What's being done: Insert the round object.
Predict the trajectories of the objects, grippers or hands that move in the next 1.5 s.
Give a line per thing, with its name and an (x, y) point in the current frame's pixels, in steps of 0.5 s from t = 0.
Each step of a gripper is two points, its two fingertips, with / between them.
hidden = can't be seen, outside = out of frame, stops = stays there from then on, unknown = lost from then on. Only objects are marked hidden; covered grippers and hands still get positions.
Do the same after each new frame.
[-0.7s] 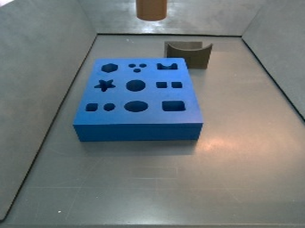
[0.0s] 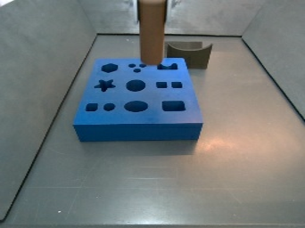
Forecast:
brown cylinder: (152, 30) (144, 56) (138, 60) (133, 63)
robot gripper: (138, 22)/(167, 23) (131, 50)/(156, 51) (125, 55)/(150, 56) (120, 59)/(144, 60)

